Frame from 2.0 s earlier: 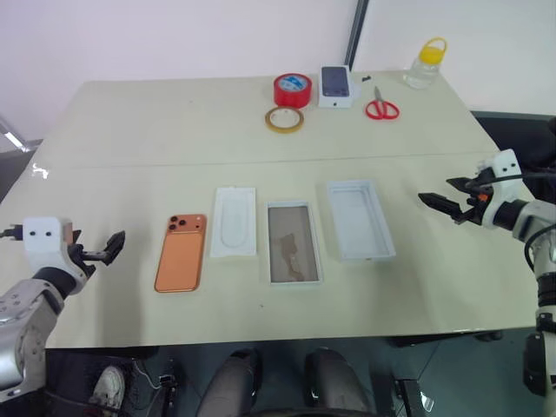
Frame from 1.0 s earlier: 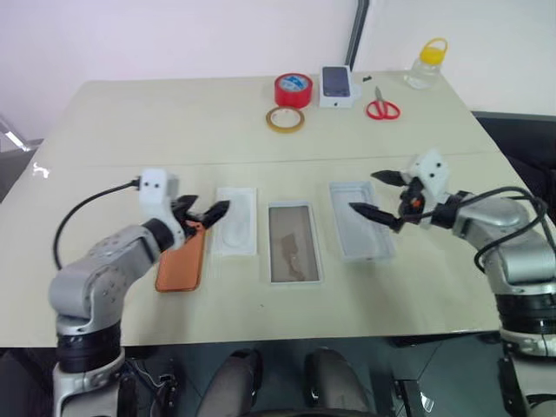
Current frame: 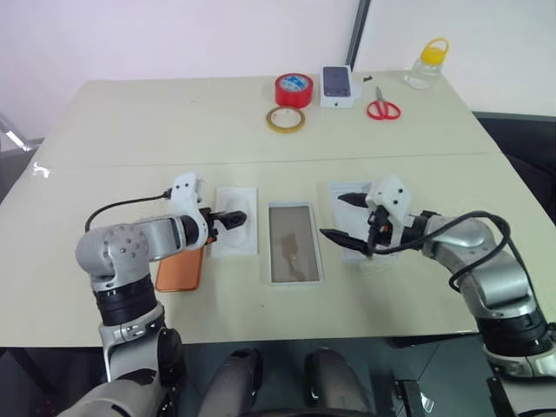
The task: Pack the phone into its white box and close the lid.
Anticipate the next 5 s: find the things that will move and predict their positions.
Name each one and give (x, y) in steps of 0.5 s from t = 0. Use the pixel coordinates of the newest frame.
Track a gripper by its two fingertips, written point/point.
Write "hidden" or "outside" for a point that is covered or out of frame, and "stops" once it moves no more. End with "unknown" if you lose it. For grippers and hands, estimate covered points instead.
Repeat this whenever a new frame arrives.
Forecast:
white insert tray: (235, 222) (243, 220) (238, 204) (232, 191) (237, 187) (271, 200) (269, 201) (268, 202) (268, 202) (268, 202) (269, 212)
white box base: (294, 243) (297, 243) (293, 235) (282, 216) (275, 204) (275, 204) (271, 204) (268, 204) (268, 204) (268, 204) (269, 213)
left gripper: (247, 216)/(229, 218) (238, 218)/(234, 225) (225, 205)/(225, 213) (218, 193)/(218, 201) (223, 190)/(222, 197) (258, 199)/(256, 206) (237, 192)/(222, 197) (219, 210)/(193, 201) (223, 235)/(199, 219) (220, 247)/(200, 225) (209, 241)/(187, 222)
right gripper: (319, 230)/(337, 197) (307, 273)/(314, 233) (294, 288)/(295, 254) (276, 261)/(277, 232) (276, 242)/(279, 212) (298, 233)/(303, 203) (288, 208)/(289, 194) (277, 192)/(277, 187) (261, 200)/(261, 195) (260, 243)/(264, 223) (257, 242)/(261, 228)

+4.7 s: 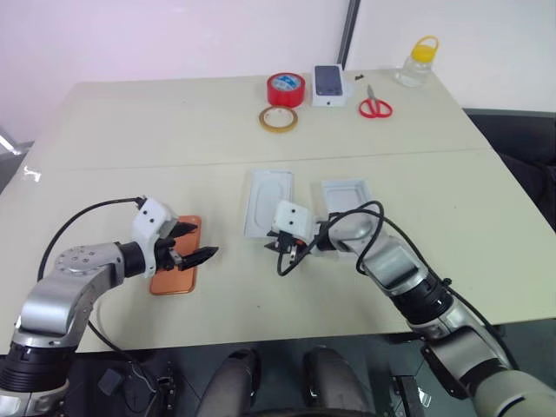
orange phone: (175, 255) (175, 255) (175, 255) (175, 255) (189, 256) (200, 255) (202, 255) (202, 252) (208, 237) (242, 213) (274, 227)
white insert tray: (269, 204) (269, 216) (268, 229) (268, 231) (269, 232) (270, 232) (270, 232) (270, 231) (272, 229) (278, 229) (277, 229)
white box base: (269, 206) (269, 218) (269, 230) (268, 233) (269, 233) (270, 234) (270, 234) (270, 233) (272, 231) stops
left gripper: (219, 248)/(199, 226) (202, 236)/(179, 220) (186, 223)/(159, 213) (175, 234)/(149, 236) (196, 251)/(173, 256) (219, 255)/(195, 260) (222, 256)/(203, 262) (213, 252)/(201, 258) (210, 236)/(205, 242) (244, 212)/(238, 218) (278, 221)/(268, 231)
right gripper: (264, 246)/(267, 234) (253, 239)/(256, 224) (242, 232)/(246, 214) (228, 239)/(229, 234) (220, 251)/(221, 246) (220, 253)/(221, 248) (222, 252)/(223, 247) (230, 240)/(230, 235) (248, 219)/(248, 215) (284, 199)/(284, 196) (294, 200)/(294, 197)

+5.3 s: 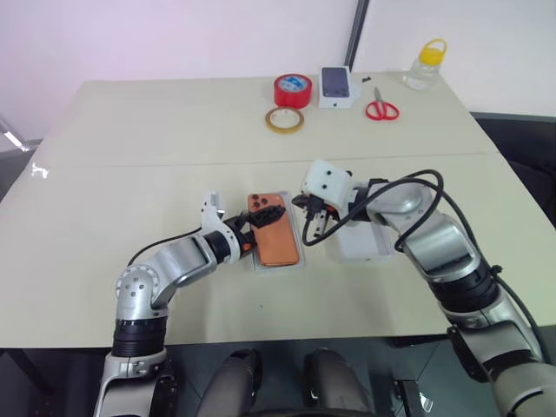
orange phone: (273, 229) (274, 229) (275, 229) (277, 230) (310, 235) (335, 245) stops
white box base: (276, 231) (276, 231) (276, 231) (278, 231) (310, 237) (335, 247) stops
white box lid with orange phone picture: (361, 220) (361, 220) (361, 220) (361, 220) (373, 223) (388, 222) (390, 223) (395, 224) (399, 225) (399, 220) (394, 216)
left gripper: (286, 208)/(262, 235) (260, 208)/(242, 226) (231, 215)/(222, 221) (252, 231)/(249, 233) (286, 237)/(283, 239) (310, 245)/(308, 248) (302, 248)/(300, 250) (278, 247)/(275, 250) (277, 255)/(274, 258) (280, 256)/(277, 259) (278, 252)/(275, 254)
right gripper: (292, 202)/(292, 200) (298, 205)/(298, 202) (310, 214)/(310, 211) (305, 235)/(306, 232) (330, 241)/(331, 238) (354, 253)/(355, 249) (360, 247)/(361, 243) (371, 231)/(377, 220) (365, 235)/(383, 202) (379, 234)/(388, 227) (375, 230)/(383, 223)

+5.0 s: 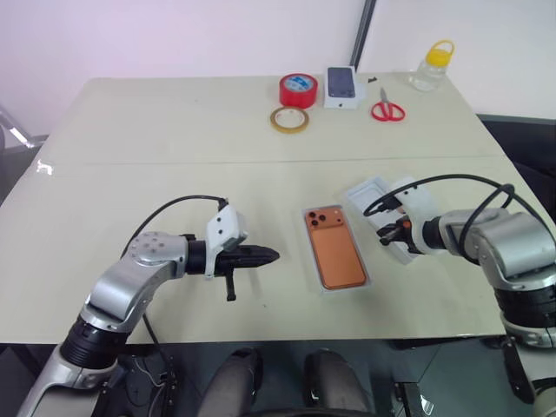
white box lid with orange phone picture: (397, 219) (345, 177) (275, 235) (309, 236) (305, 241) (305, 241) (315, 241) (331, 242) (336, 244) stops
left gripper: (280, 254)/(277, 256) (248, 223)/(246, 226) (252, 209)/(250, 212) (299, 234)/(296, 236) (304, 231)/(301, 234) (264, 228)/(261, 230) (288, 244)/(285, 247) (301, 248)/(299, 251) (308, 253)/(306, 255) stops
right gripper: (377, 233)/(386, 226) (339, 184)/(344, 187) (266, 233)/(271, 235) (318, 207)/(322, 209) (363, 207)/(367, 193) (343, 223)/(346, 220) (341, 232)/(343, 228) (354, 235)/(356, 232) (360, 235)/(361, 231) stops

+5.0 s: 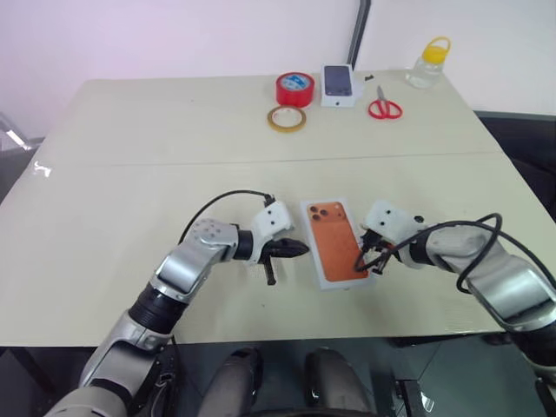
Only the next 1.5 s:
left gripper: (309, 248)/(307, 250) (316, 231)/(313, 234) (285, 222)/(283, 224) (240, 195)/(238, 197)
right gripper: (361, 238)/(363, 235) (359, 253)/(360, 250) (354, 240)/(355, 237) (361, 196)/(362, 194)

